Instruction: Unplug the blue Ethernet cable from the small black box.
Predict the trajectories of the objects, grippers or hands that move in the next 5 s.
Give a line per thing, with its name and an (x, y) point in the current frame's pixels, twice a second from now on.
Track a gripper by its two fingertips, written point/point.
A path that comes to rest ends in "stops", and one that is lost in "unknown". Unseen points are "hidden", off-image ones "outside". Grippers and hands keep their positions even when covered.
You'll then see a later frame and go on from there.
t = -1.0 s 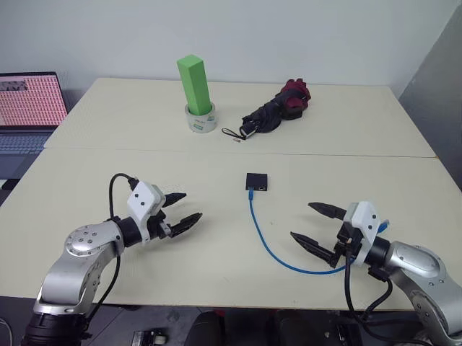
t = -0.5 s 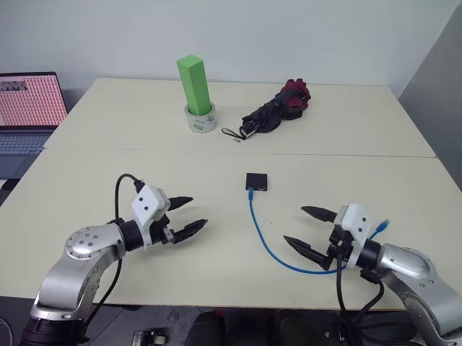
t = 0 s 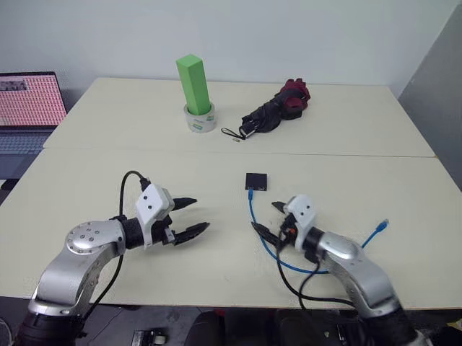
small black box: (256, 182) (256, 182) (248, 187) (240, 193) (235, 196) (233, 198) (231, 201) (235, 211) (235, 211) (235, 212) (230, 229)
blue Ethernet cable: (305, 271) (305, 271) (322, 257) (339, 243) (344, 237) (343, 236) (341, 236) (346, 241) (346, 242) (346, 244) (362, 247)
left gripper: (197, 200)/(210, 223) (198, 194)/(210, 216) (211, 195)/(221, 212) (225, 195)/(232, 208) (230, 196)/(235, 208) (232, 198)/(235, 208) (232, 200)/(235, 209) (236, 209)/(236, 220) (236, 210)/(236, 220) (235, 210)/(235, 221) (231, 226)/(229, 238)
right gripper: (271, 203)/(251, 223) (255, 195)/(242, 203) (257, 195)/(250, 202) (260, 195)/(258, 201) (261, 196)/(262, 204) (266, 197)/(267, 211) (273, 203)/(271, 223) (253, 208)/(250, 223) (250, 208)/(248, 223) (250, 213)/(248, 220) (271, 212)/(271, 218)

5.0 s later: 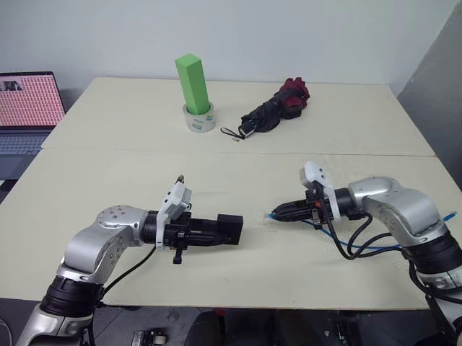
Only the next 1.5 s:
small black box: (230, 229) (227, 216) (197, 171) (186, 168)
blue Ethernet cable: (362, 247) (365, 223) stops
left gripper: (231, 226)/(229, 238) (230, 213)/(230, 223) (198, 168)/(204, 175) (186, 166)/(196, 172)
right gripper: (271, 212)/(271, 218) (298, 148)/(294, 151) (273, 161)/(264, 186) (263, 161)/(250, 191)

